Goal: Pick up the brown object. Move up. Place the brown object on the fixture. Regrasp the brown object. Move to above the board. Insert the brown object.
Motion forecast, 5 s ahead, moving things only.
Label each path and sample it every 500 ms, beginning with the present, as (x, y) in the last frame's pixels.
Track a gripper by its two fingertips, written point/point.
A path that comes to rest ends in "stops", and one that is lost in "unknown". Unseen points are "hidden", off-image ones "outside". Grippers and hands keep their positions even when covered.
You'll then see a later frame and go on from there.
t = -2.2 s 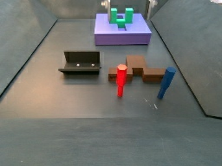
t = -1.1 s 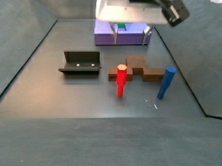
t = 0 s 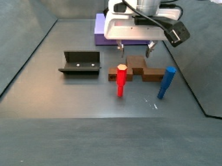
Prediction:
brown T-shaped block: (137, 70) (137, 70) (138, 70) (139, 70) (139, 69) (139, 69) (139, 67) (137, 54) (118, 44) (103, 43) (93, 44)
gripper: (121, 55)/(145, 56) (122, 59)/(145, 59) (123, 61)/(146, 61) (130, 63)/(140, 63) (130, 63)/(140, 63) (129, 62)/(139, 62) (128, 61)/(138, 60) (127, 48)/(138, 48) (111, 33)/(123, 34) (98, 32)/(110, 33) (89, 30)/(100, 32)

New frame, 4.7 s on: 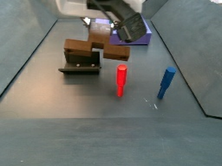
brown T-shaped block: (97, 43) (90, 45) (82, 47) (78, 50) (80, 56) (81, 59) stops
gripper: (94, 31)/(105, 33) (85, 31)/(96, 32) (76, 31)/(87, 32) (73, 35)/(85, 36) (75, 41)/(87, 42) (76, 44)/(87, 45) (70, 42)/(94, 44) (65, 29)/(92, 31) (64, 28)/(90, 31) (62, 24)/(88, 26) (57, 22)/(85, 23)

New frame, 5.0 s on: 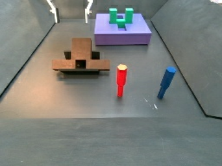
gripper: (57, 22)/(85, 23) (55, 21)/(83, 21) (57, 24)/(85, 24) (59, 29)/(86, 27) (61, 32)/(88, 31) (64, 37)/(90, 36) (65, 39)/(91, 38) (68, 44)/(93, 42) (70, 50)/(95, 47) (71, 51)/(95, 49) (71, 51)/(95, 49)

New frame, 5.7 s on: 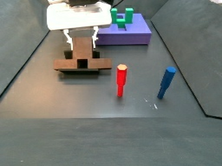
brown T-shaped block: (83, 56) (83, 55) (83, 55) (79, 26) (76, 2) hidden hidden hidden hidden hidden hidden
gripper: (78, 50)/(89, 49) (78, 49)/(88, 48) (78, 49)/(89, 48) (76, 32)/(87, 31) outside outside outside outside outside outside outside

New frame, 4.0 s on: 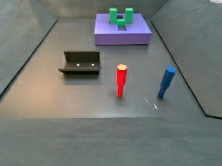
brown T-shaped block: hidden hidden hidden hidden hidden (122, 1) (121, 2) (121, 3) (122, 7) (123, 11) (123, 15)
gripper: outside outside outside outside outside outside outside outside outside outside (123, 2)/(124, 4)

